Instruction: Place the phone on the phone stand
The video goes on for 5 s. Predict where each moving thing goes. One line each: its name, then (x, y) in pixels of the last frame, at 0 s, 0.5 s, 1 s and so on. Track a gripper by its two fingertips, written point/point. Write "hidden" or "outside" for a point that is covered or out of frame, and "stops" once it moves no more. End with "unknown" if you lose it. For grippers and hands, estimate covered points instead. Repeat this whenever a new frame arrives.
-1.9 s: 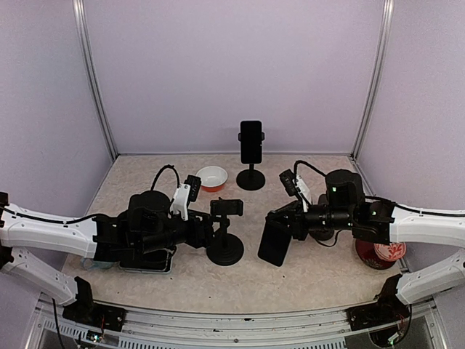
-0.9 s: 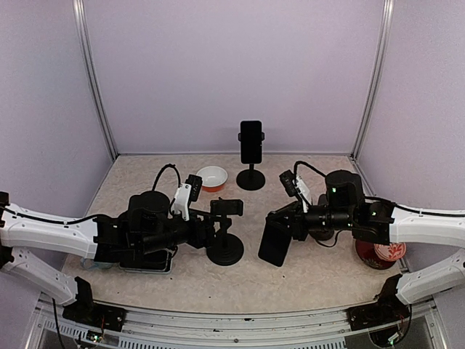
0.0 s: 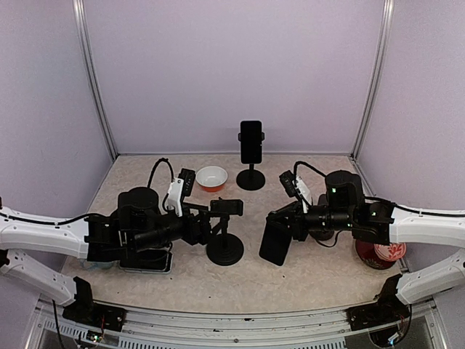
robot's left gripper: (207, 209)/(228, 216) (198, 201)/(211, 207) (212, 211)/(219, 218) (212, 207)/(217, 213) (216, 211)/(220, 215) (217, 211)/(220, 214) (228, 222)/(229, 224) (230, 229)/(232, 231) (228, 225)/(230, 228) (230, 228)/(231, 229) (221, 216)/(227, 223)

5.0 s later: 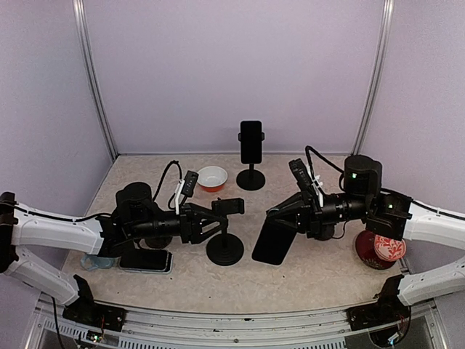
black phone with blue edge: (274, 238) (270, 228) (260, 220) (249, 233) (238, 247) (236, 246) (231, 242) (228, 251) (226, 261) (227, 260) (232, 255)
black clamp phone stand with round base: (226, 233) (226, 233) (226, 233) (235, 245) (244, 258) (238, 256) (229, 253) (225, 259) (224, 266) (223, 268) (221, 270)
robot's left gripper: (220, 215)/(227, 222) (217, 208)/(223, 212) (219, 207)/(222, 209) (232, 221)/(234, 224) (234, 232)/(234, 237) (233, 232)/(233, 237) (226, 226)/(228, 231) (221, 228)/(222, 233) (224, 240)/(225, 245) (220, 233)/(221, 244) (208, 218)/(206, 239)
robot's right gripper: (268, 217)/(268, 215) (267, 209)/(267, 206) (252, 200)/(251, 198) (223, 218)/(221, 215) (230, 228)/(227, 226) (232, 229)/(229, 227) (230, 226)/(228, 223) (227, 228)/(225, 225) (218, 249)/(216, 247) (217, 243)/(214, 241) (227, 239)/(225, 236)

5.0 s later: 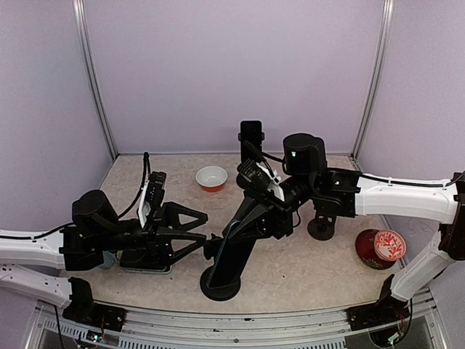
black phone with blue edge: (232, 254) (243, 253) (254, 250) (256, 249) (256, 249) (253, 249) (249, 249) (251, 244) (251, 244) (250, 246) (250, 247)
robot's left gripper: (207, 217)/(205, 239) (201, 220)/(201, 246) (204, 227)/(207, 250) (203, 230)/(210, 250) (205, 236)/(210, 250) (208, 238)/(211, 246) (208, 238)/(210, 244) (207, 238)/(209, 244) (207, 236)/(209, 243) (233, 259)/(238, 266) (231, 249)/(235, 255)
robot's right gripper: (228, 239)/(226, 236) (250, 237)/(248, 234) (259, 233)/(256, 230) (259, 233)/(256, 230) (258, 234)/(256, 231) (257, 235)/(255, 232) (245, 234)/(243, 231) (252, 226)/(250, 223) (249, 226)/(247, 224) (245, 234)/(244, 232) (245, 234)/(243, 232)

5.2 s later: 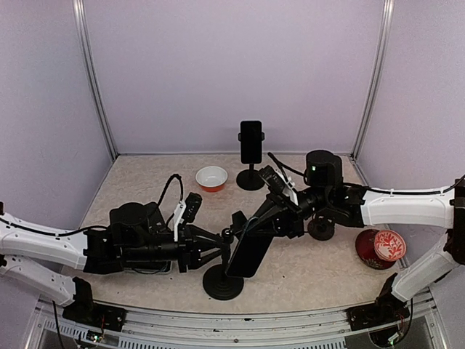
black phone with blue edge: (250, 248) (258, 243) (261, 226) (256, 209) (252, 224) (243, 241) (232, 246) (242, 233) (252, 232) (244, 244) (240, 251)
black clamp phone stand with round base: (227, 262) (224, 264) (224, 264) (222, 264) (217, 268) (211, 273) (211, 274) (212, 275) stops
robot's left gripper: (223, 240)/(227, 247) (208, 230)/(216, 244) (203, 234)/(215, 248) (194, 233)/(210, 245) (188, 221)/(205, 230) (179, 213)/(198, 219) (170, 223)/(193, 231) (177, 246)/(204, 258) (177, 243)/(209, 252) (177, 254)/(210, 264) (172, 260)/(204, 269)
robot's right gripper: (247, 232)/(246, 229) (251, 229)/(249, 227) (267, 206)/(265, 203) (252, 189)/(252, 187) (246, 209)/(245, 206) (240, 227)/(240, 224) (220, 235)/(219, 231) (232, 222)/(230, 218) (250, 205)/(250, 201) (233, 232)/(232, 229) (225, 242)/(224, 238)

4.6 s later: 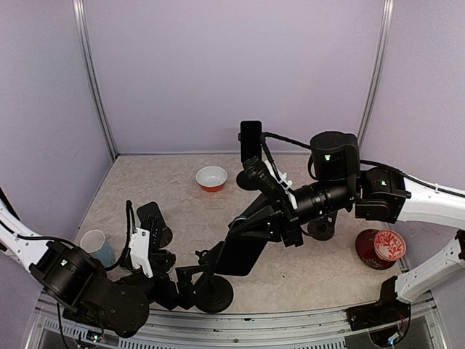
black phone with blue edge: (241, 247) (239, 252) (273, 223) (276, 224) (274, 227) (247, 238) (219, 250) (198, 259) (210, 256) (216, 257) (217, 257)
black clamp phone stand with round base: (213, 277) (213, 277) (214, 279) (214, 279) (214, 277) (215, 267) (216, 256) (219, 248) (228, 254) (228, 258) (225, 259)
robot's left gripper: (175, 258)/(210, 269) (169, 257)/(196, 267) (186, 254)/(217, 263) (197, 256)/(221, 262) (204, 262)/(221, 266) (202, 261)/(209, 264) (196, 246)/(200, 251) (211, 234)/(212, 240) (213, 244)/(212, 251) (212, 247)/(211, 254) (212, 241)/(212, 247)
robot's right gripper: (232, 234)/(231, 231) (229, 240)/(228, 236) (274, 206)/(273, 202) (276, 209)/(276, 205) (278, 209)/(278, 205) (259, 231)/(258, 227) (206, 247)/(202, 244) (186, 247)/(183, 244) (198, 247)/(195, 245) (209, 254)/(206, 252) (210, 245)/(208, 243)

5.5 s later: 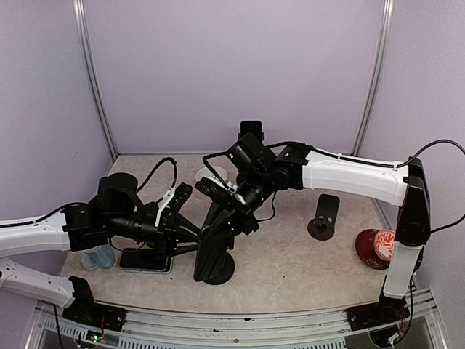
black phone with blue edge: (211, 252) (205, 252) (199, 249) (195, 247) (203, 247) (202, 253) (201, 259) (231, 205) (234, 214) (228, 218) (224, 214)
black clamp phone stand with round base: (217, 254) (207, 254) (204, 256) (200, 256) stops
robot's left gripper: (205, 238)/(205, 244) (201, 238)/(201, 244) (196, 236)/(196, 241) (191, 233)/(192, 238) (180, 232)/(177, 244) (174, 227)/(171, 245) (169, 223)/(169, 238) (173, 218)/(182, 234) (222, 209)/(235, 234) (230, 229)/(231, 231) (221, 223)/(221, 224)
robot's right gripper: (206, 242)/(204, 240) (205, 241)/(202, 239) (202, 241)/(200, 238) (199, 238)/(197, 236) (200, 242)/(199, 240) (200, 249)/(198, 247) (193, 250)/(191, 247) (243, 173)/(243, 170) (225, 208)/(224, 205) (228, 211)/(222, 197) (237, 197)/(226, 169)

